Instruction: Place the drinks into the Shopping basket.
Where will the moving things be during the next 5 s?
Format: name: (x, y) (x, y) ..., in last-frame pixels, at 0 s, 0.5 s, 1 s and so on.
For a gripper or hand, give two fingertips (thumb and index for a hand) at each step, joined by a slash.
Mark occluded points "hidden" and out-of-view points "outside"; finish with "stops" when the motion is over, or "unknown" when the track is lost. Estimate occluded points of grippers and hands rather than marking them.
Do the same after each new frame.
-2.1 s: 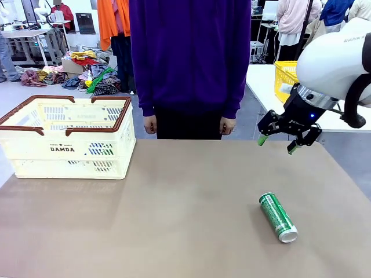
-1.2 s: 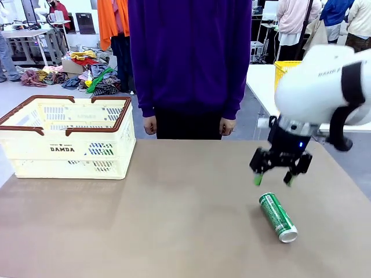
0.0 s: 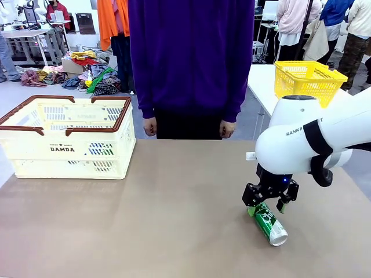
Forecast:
green soda can: (268, 222) (269, 222) (271, 222) (260, 217) (203, 188) (158, 193) (145, 203) (145, 204) (146, 205) stops
robot's right gripper: (279, 211)/(252, 213) (278, 213)/(253, 216) (272, 217)/(256, 219) (273, 216)/(256, 217) (216, 184)/(198, 179) (161, 194)/(145, 188) (152, 204)/(136, 199) (154, 205)/(137, 200) (154, 207)/(138, 202) (154, 208)/(138, 204) (161, 211)/(133, 205)

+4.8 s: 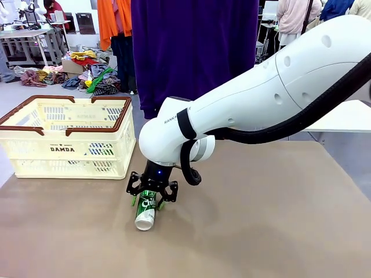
green soda can: (147, 207) (147, 207) (147, 207) (148, 207) (152, 207) (155, 207) stops
robot's left gripper: outside outside outside outside outside outside outside outside (4, 99)/outside (92, 145)/(68, 156) (158, 190)/(125, 185)
robot's right gripper: (158, 210)/(135, 205) (161, 209)/(133, 203) (197, 193)/(164, 187) (256, 197)/(230, 175) (253, 197)/(226, 175) (310, 171)/(297, 136) outside outside stops

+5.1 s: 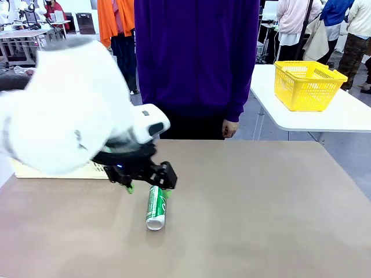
green soda can: (156, 207) (156, 207) (156, 207) (156, 207) (156, 207) (156, 205) (155, 198) (143, 145) (121, 98) (109, 85) (109, 89)
robot's left gripper: (167, 194)/(133, 189) (178, 185)/(145, 186) (171, 185)/(139, 186) (171, 194)/(142, 196) (167, 204)/(139, 204) (169, 211)/(145, 210) (163, 214)/(152, 213) (161, 174)/(150, 173) (133, 93)/(123, 93) (129, 94)/(119, 94) (123, 93)/(113, 94)

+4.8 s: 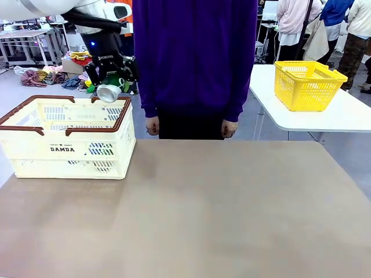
green soda can: (112, 86) (105, 94) (100, 109) (96, 120) (96, 126) (98, 135) (102, 149) (103, 152) stops
hand on the right: (223, 136)/(225, 137) (223, 136)/(225, 137) (223, 136)/(225, 137) (223, 135)/(226, 136) (221, 134)/(224, 136) (220, 135)/(223, 136) (220, 136)/(223, 137) (221, 137)/(224, 138) (221, 137)/(224, 138) (220, 136)/(223, 137) (212, 133)/(215, 134)
robot's left gripper: (129, 95)/(119, 95) (118, 100)/(109, 101) (110, 120)/(102, 120) (105, 124)/(97, 125) (105, 135)/(97, 135) (109, 134)/(95, 134) (114, 130)/(91, 130) (115, 122)/(93, 122) (105, 84)/(86, 92) (35, 42)/(28, 67) outside/(5, 93)

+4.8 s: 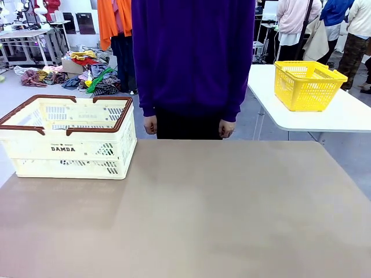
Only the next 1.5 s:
hand on the right: (220, 136)/(223, 137) (201, 129)/(203, 131) (183, 123)/(184, 125) (164, 116)/(165, 120)
robot's left gripper: (2, 46)/(5, 76) (1, 76)/(9, 103) outside/(7, 99) outside/(8, 99)

